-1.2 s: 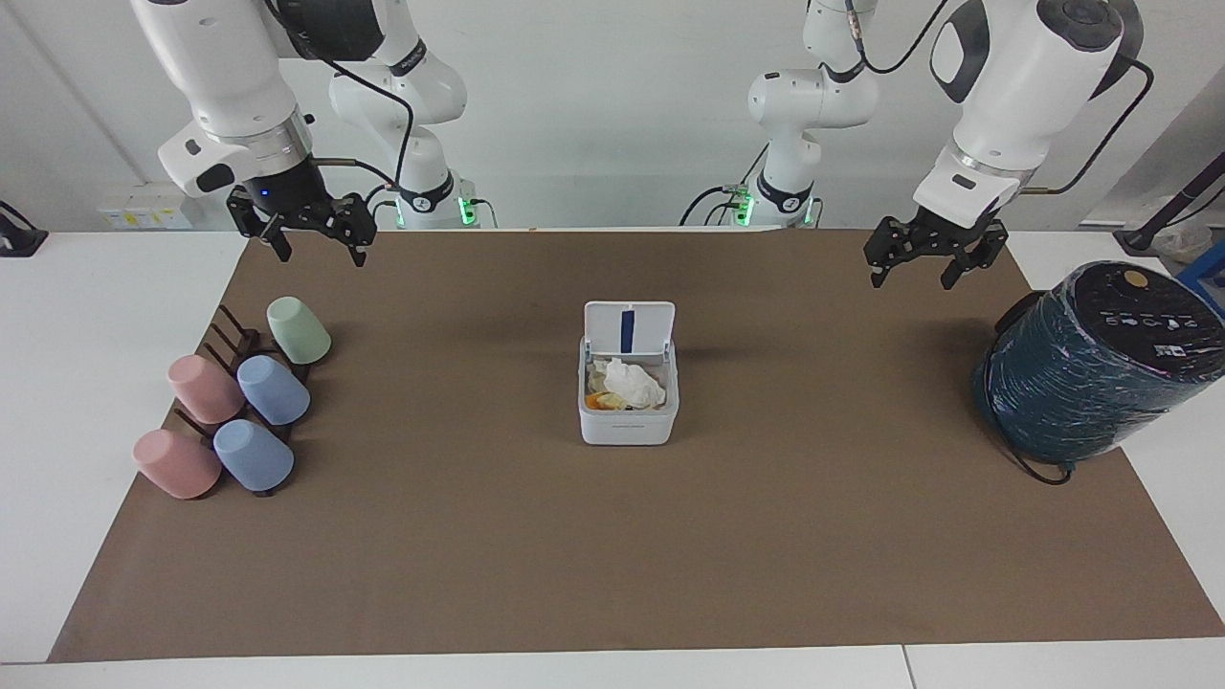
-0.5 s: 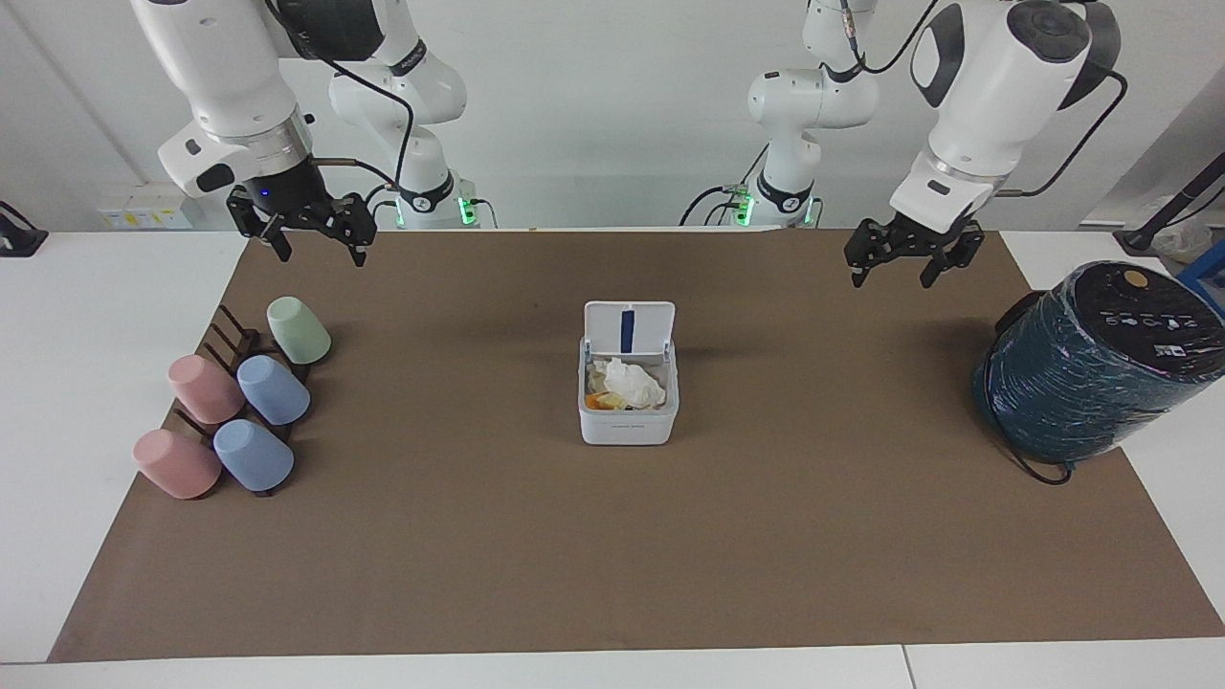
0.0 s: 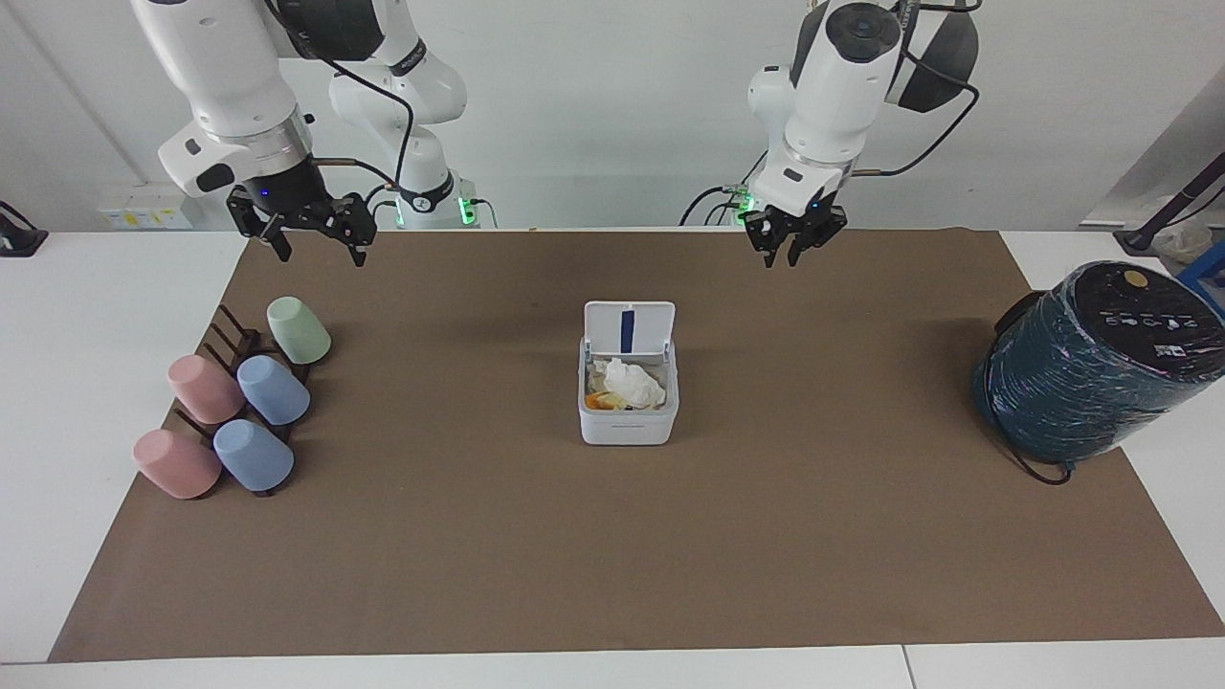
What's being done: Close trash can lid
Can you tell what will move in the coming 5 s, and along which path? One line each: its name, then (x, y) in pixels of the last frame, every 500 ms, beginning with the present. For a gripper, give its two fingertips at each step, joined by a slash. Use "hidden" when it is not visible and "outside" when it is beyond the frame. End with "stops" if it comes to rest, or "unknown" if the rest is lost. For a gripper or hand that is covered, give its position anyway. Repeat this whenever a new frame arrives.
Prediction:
white trash can lid: (628, 327) (628, 327) (628, 334) (628, 349) (628, 366) stops
robot's left gripper: (768, 264)/(793, 262) (697, 269)/(698, 269) (650, 316)/(650, 316) (658, 364)/(658, 364) (650, 399)/(650, 399) (647, 409)/(647, 409) (641, 407)/(642, 407) (613, 396)/(614, 396) (614, 393)/(617, 393) (656, 389)/(658, 389) (763, 361)/(766, 360)

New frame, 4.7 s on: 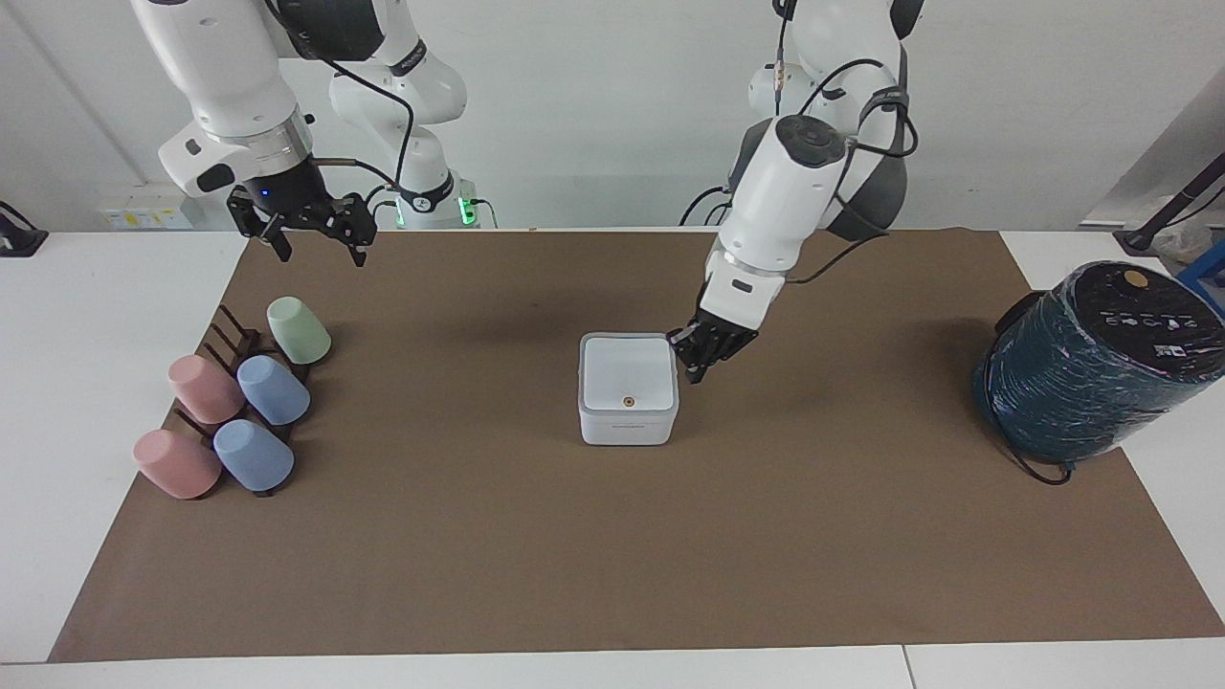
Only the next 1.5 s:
robot's left gripper: (688, 380)/(691, 380) (809, 347)/(813, 347) (913, 295)/(930, 294) (899, 267)/(968, 271)

